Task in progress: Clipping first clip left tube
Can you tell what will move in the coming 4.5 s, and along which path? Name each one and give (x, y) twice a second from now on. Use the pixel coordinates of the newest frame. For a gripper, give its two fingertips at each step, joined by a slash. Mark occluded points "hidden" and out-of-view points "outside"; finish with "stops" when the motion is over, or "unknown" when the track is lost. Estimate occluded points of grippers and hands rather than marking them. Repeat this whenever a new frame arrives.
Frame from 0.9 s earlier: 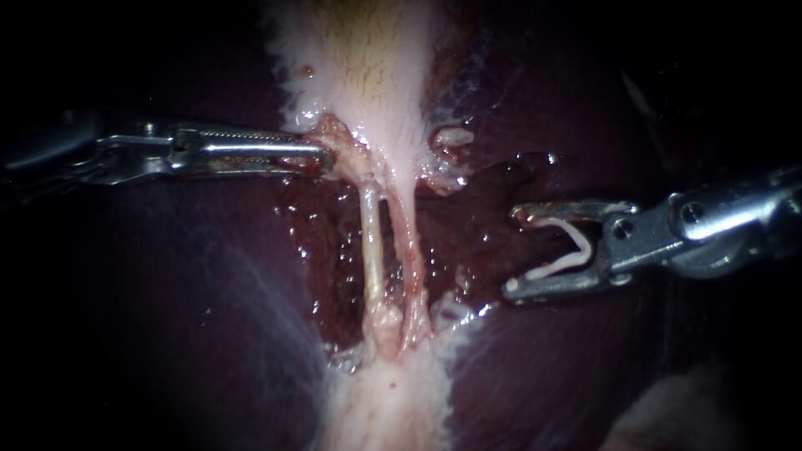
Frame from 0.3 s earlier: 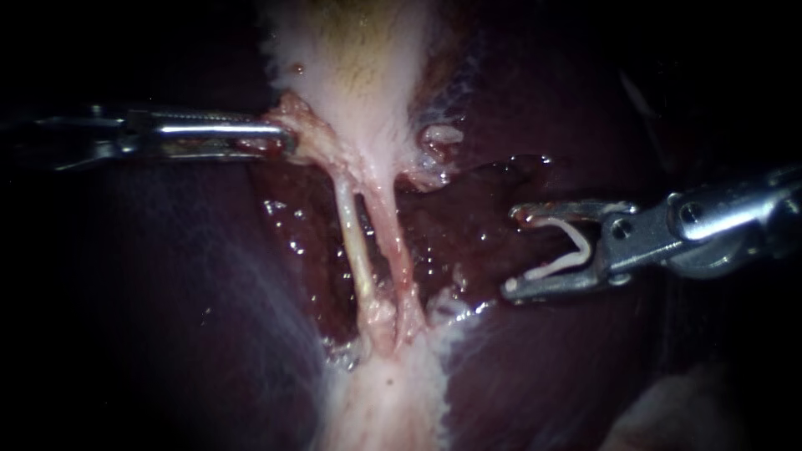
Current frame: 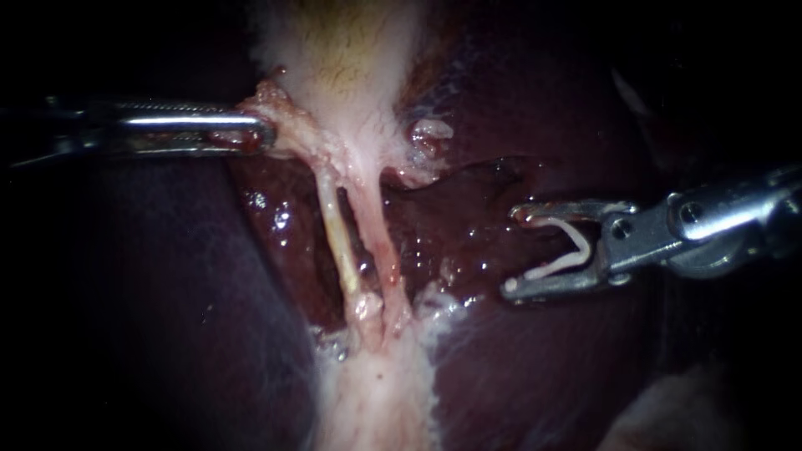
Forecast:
white surgical clip: (560, 248) (500, 274) (434, 291) (404, 289) (386, 291) (358, 301) (358, 326) (351, 353) (342, 371) (341, 371)
gallbladder with two tubes: (343, 125) (344, 127) (346, 129) (348, 131) (349, 132) (350, 133) (350, 134) (345, 138) (341, 144) (341, 145)
left gripper: (273, 129)/(269, 145) (276, 133)/(271, 149) (279, 136)/(274, 153) (282, 140)/(277, 157) (284, 142)/(279, 160) (286, 143)/(281, 160) (284, 137)/(279, 155) stops
right gripper: (515, 213)/(506, 291) (451, 239)/(446, 318) (389, 258)/(384, 335) (365, 256)/(359, 328) (348, 259)/(343, 328) (320, 271)/(316, 338) (311, 296)/(318, 365) (298, 325)/(312, 395) (288, 349)/(302, 412) (288, 355)/(299, 408)

